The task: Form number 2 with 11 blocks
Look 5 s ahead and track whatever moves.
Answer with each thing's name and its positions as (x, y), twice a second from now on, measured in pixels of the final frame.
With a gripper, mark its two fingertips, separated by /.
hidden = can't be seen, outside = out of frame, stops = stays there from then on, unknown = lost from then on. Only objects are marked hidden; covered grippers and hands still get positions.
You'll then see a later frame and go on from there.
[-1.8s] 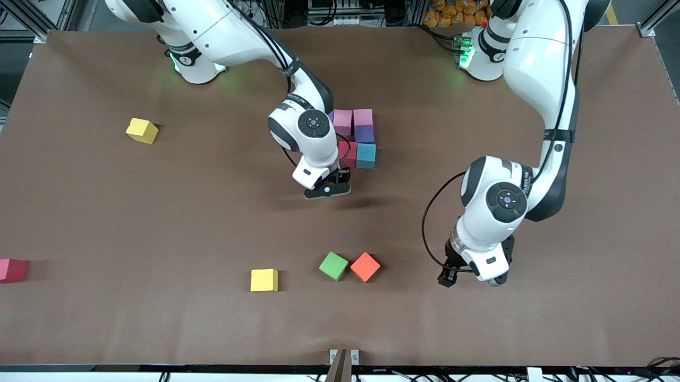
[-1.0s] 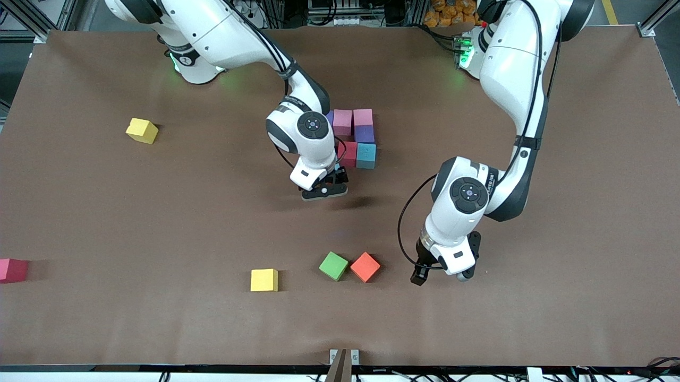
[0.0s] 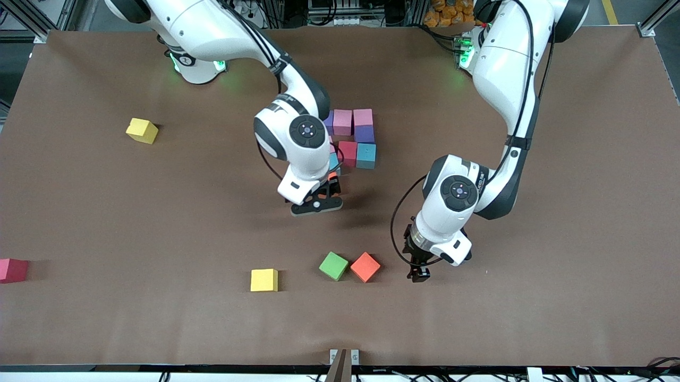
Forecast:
robot's left gripper: (410, 277)/(405, 254) (400, 280)/(391, 258) (366, 265)/(360, 243) (364, 265)/(359, 243) (371, 271)/(363, 250) (379, 278)/(369, 257) (379, 277)/(368, 257) (388, 283)/(374, 263) (411, 294)/(395, 274) (409, 298)/(392, 277) (400, 295)/(384, 275)
robot's right gripper: (297, 203)/(327, 198) (268, 220)/(298, 210) (262, 193)/(292, 182) (286, 151)/(314, 143) (294, 139)/(321, 133) (296, 140)/(322, 133) (298, 142)/(323, 135) (298, 144)/(324, 138) stops

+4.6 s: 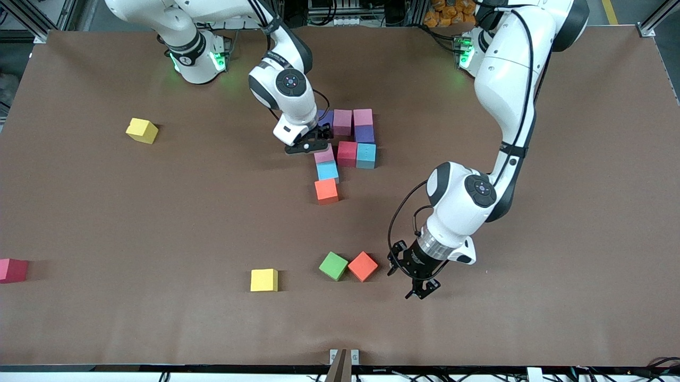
robot's left gripper: (407, 297)/(390, 276) (392, 292)/(377, 271) (370, 277)/(358, 257) (363, 272)/(352, 252) (372, 276)/(361, 257) (378, 276)/(366, 256) stops
robot's right gripper: (298, 146)/(324, 143) (297, 144)/(324, 142) (290, 134)/(319, 133) (277, 142)/(308, 140) (266, 151)/(298, 148) (258, 164)/(292, 158) (258, 166)/(291, 159) (258, 166)/(291, 159) (258, 166)/(291, 159) (257, 167)/(290, 161) (247, 177)/(280, 170)

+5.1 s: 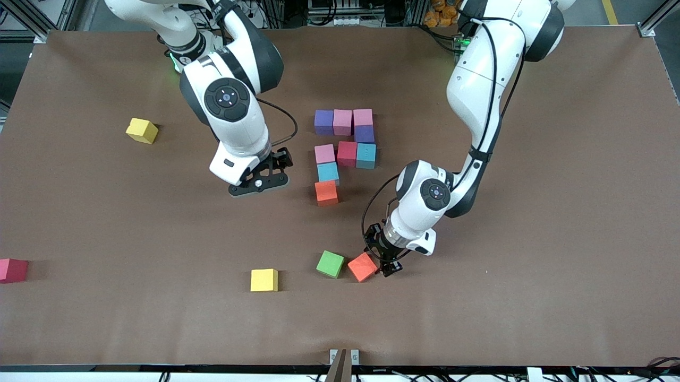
orange block: (363, 267) (363, 268) (363, 268) (361, 266) (358, 265) (358, 262) (363, 250) (362, 218) (350, 191) stops
robot's left gripper: (377, 272)/(366, 252) (377, 276)/(367, 255) (375, 275)/(365, 255) (373, 275)/(364, 254) (367, 272)/(362, 255) (368, 269)/(363, 252) (372, 257)/(369, 241) (373, 226)/(371, 210) (358, 197)/(358, 183) (360, 199)/(360, 184) (359, 198)/(363, 184)
robot's right gripper: (247, 179)/(281, 171) (245, 191)/(279, 183) (245, 194)/(280, 187) (245, 195)/(280, 188) (245, 196)/(279, 189) (243, 197)/(277, 190) (244, 197)/(277, 190) (247, 198)/(280, 191) (251, 200)/(283, 194) (257, 207)/(289, 209) (264, 214)/(292, 224)

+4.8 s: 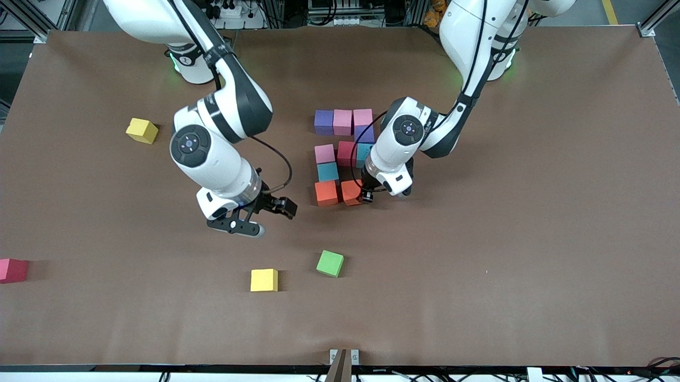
robot's left gripper: (359, 199)/(361, 185) (360, 198)/(364, 185) (360, 202)/(364, 189) (350, 202)/(355, 189) (348, 202)/(353, 187) (349, 206)/(357, 183) (363, 212)/(371, 187) (433, 244)/(435, 215) (496, 262)/(494, 230) (504, 263)/(503, 232) (493, 261)/(494, 230)
robot's right gripper: (260, 210)/(291, 216) (269, 222)/(296, 233) (288, 230)/(314, 244) (299, 237)/(327, 249) (276, 254)/(307, 259) (254, 257)/(285, 260) (244, 260)/(275, 263) (241, 274)/(271, 278) (238, 282)/(268, 285) stops

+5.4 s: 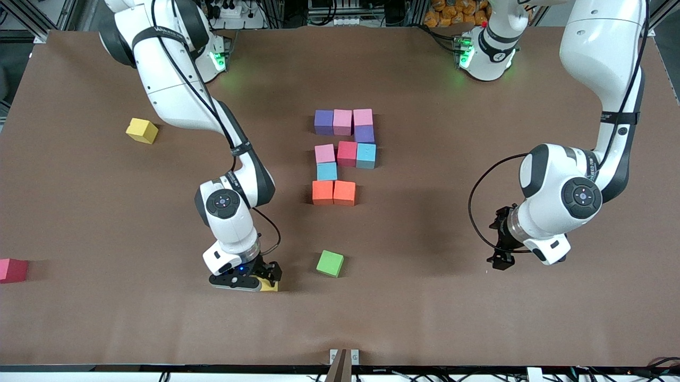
yellow block: (265, 280) (265, 280) (265, 280) (263, 281) (262, 279) (262, 276) hidden hidden hidden (368, 193) (374, 194)
robot's right gripper: (242, 282)/(272, 285) (244, 282)/(273, 284) (245, 282)/(274, 285) (247, 282)/(275, 284) (252, 285)/(271, 286) (252, 279)/(271, 280) (275, 243)/(294, 243) (316, 206)/(334, 201) (342, 194)/(354, 181) (374, 194)/(382, 179) (378, 200)/(382, 184)

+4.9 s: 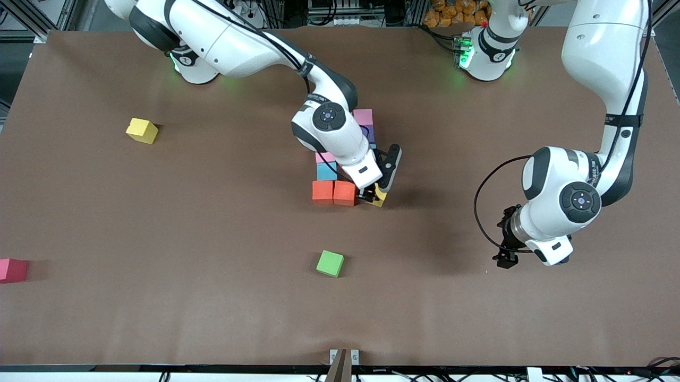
robot's right gripper: (376, 199)/(381, 183) (381, 199)/(384, 184) (374, 199)/(377, 184) (370, 198)/(372, 183) (370, 197)/(371, 182) (368, 200)/(368, 185) (367, 200)/(368, 185) (367, 200)/(368, 185) (368, 200)/(368, 185) (368, 200)/(368, 185) (366, 204)/(367, 178)

